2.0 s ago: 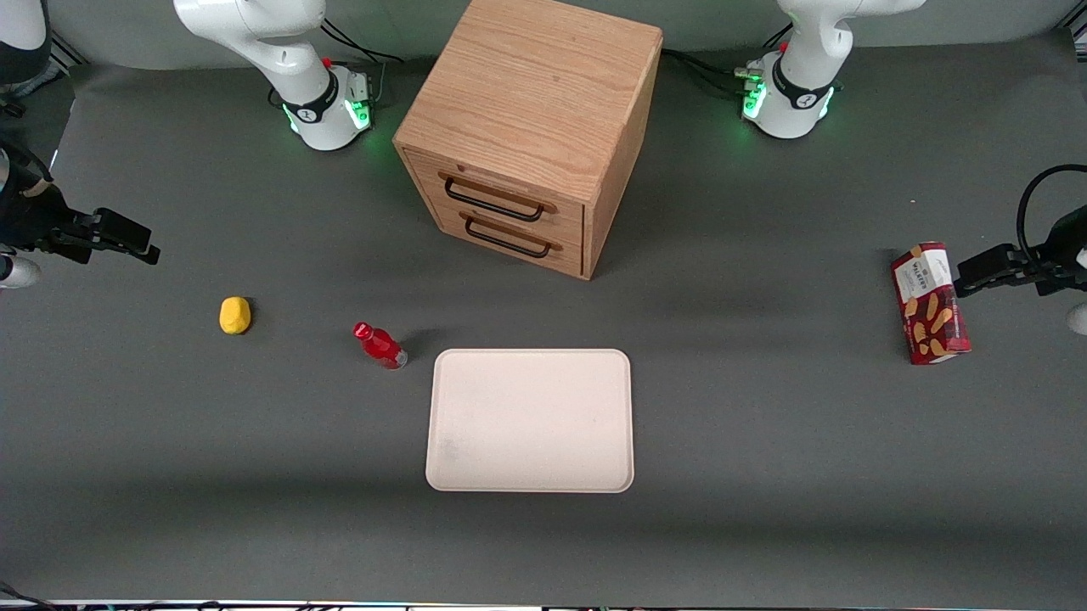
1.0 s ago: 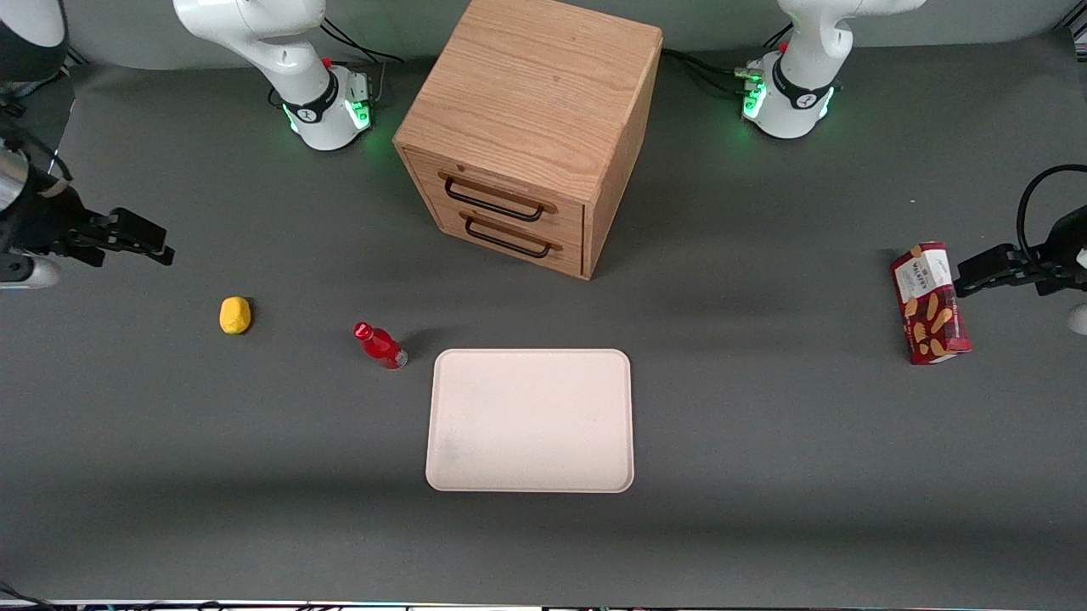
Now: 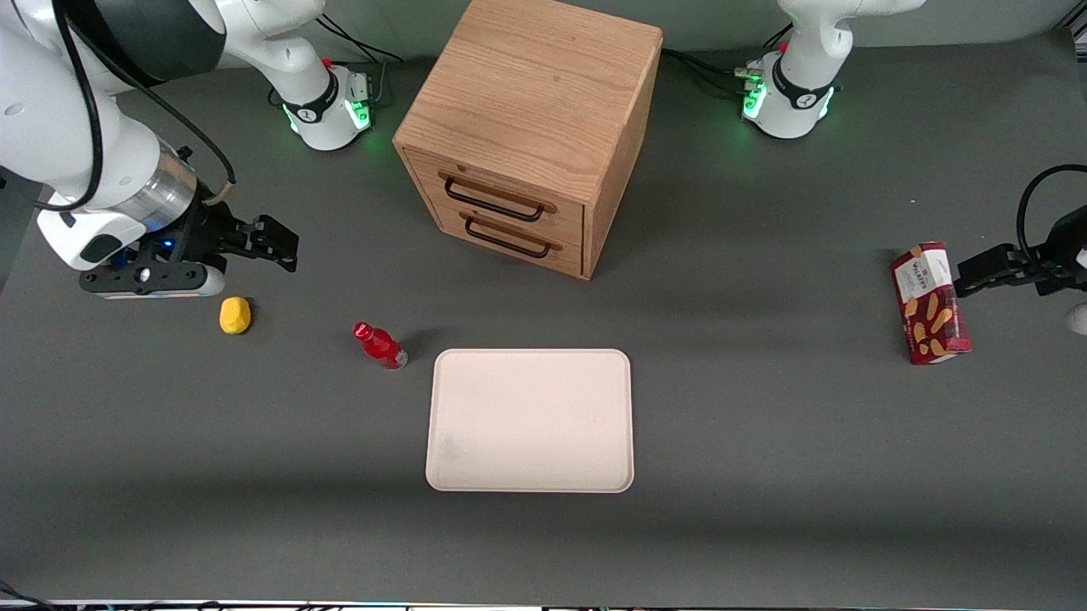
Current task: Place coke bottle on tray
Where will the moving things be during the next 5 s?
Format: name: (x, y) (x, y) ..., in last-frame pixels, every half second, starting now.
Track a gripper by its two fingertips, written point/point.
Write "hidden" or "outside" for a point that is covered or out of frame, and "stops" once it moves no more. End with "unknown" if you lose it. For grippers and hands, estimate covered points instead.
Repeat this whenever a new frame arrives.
red coke bottle: (380, 346) (380, 346) (380, 346) (380, 346) (380, 346) (380, 346) (380, 346) (380, 346) (383, 347) (370, 334) (333, 301)
gripper: (227, 268)/(292, 266) (247, 265)/(312, 265) (262, 290)/(325, 288) (301, 325)/(359, 322) (333, 339)/(384, 336) (342, 334)/(391, 330) (342, 334)/(390, 330) (344, 337)/(390, 333) (360, 340)/(376, 338) (349, 331)/(366, 329) (300, 292)/(320, 290)

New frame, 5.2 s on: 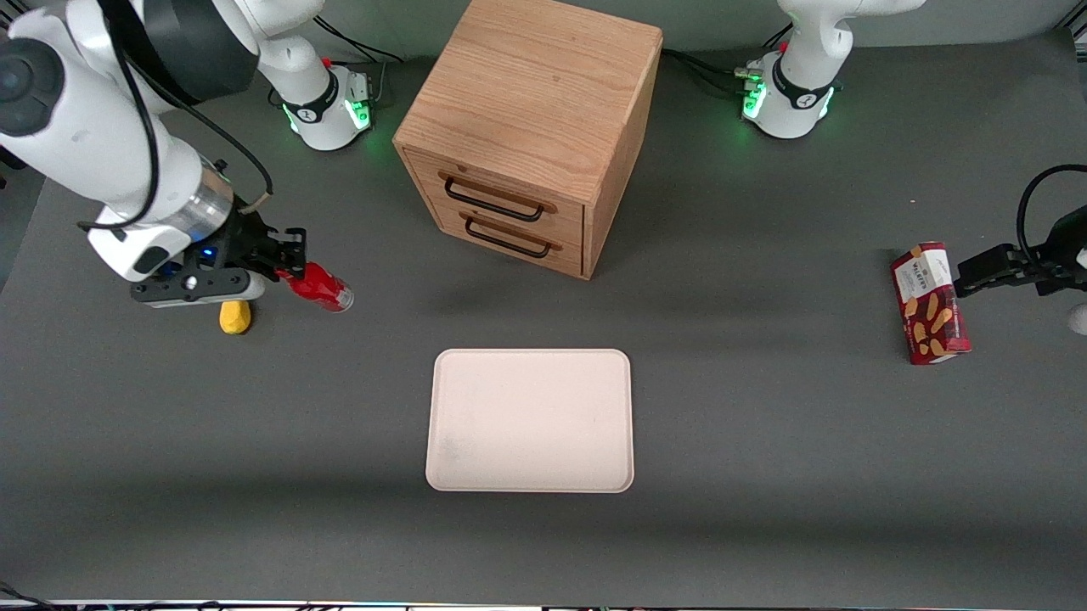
red coke bottle: (316, 285) (316, 295) (335, 317) (392, 359) (422, 390) (438, 415) (445, 423) stops
gripper: (281, 276)/(302, 274) (264, 269)/(286, 267) (307, 306)/(330, 303) (376, 354)/(399, 351) (393, 376)/(414, 374) (414, 409)/(433, 407) (425, 419)/(443, 417) (426, 420)/(444, 418) (407, 419)/(458, 416) (370, 386)/(427, 385) (304, 320)/(369, 319)

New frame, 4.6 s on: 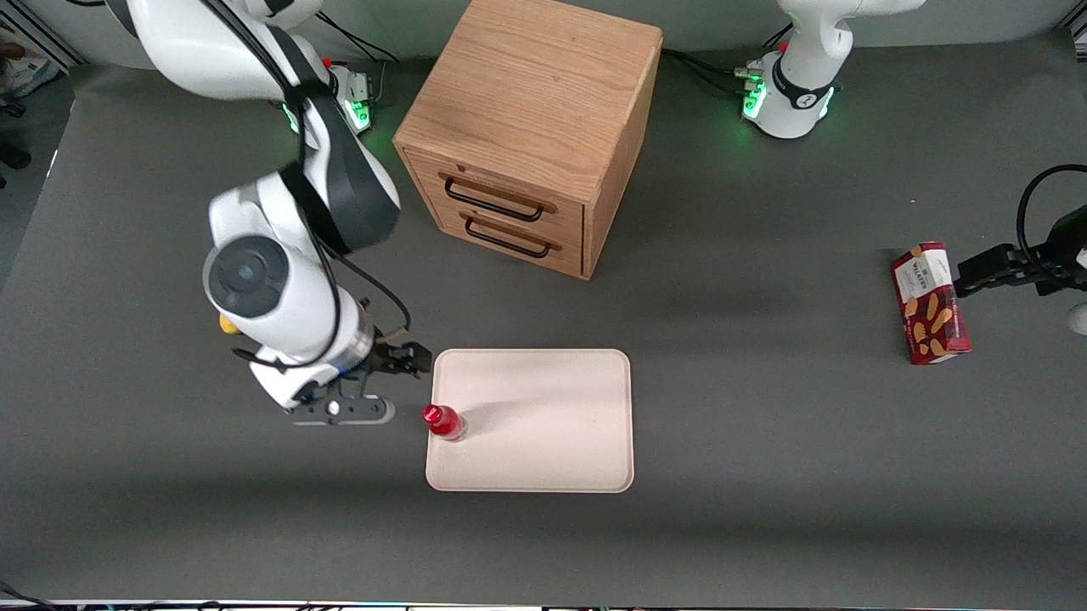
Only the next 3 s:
gripper: (359, 373)/(418, 372) (288, 311)/(354, 312) (205, 289)/(272, 291) (141, 274)/(206, 277) (112, 265)/(175, 267) (105, 269)/(168, 270) (99, 270)/(162, 272)

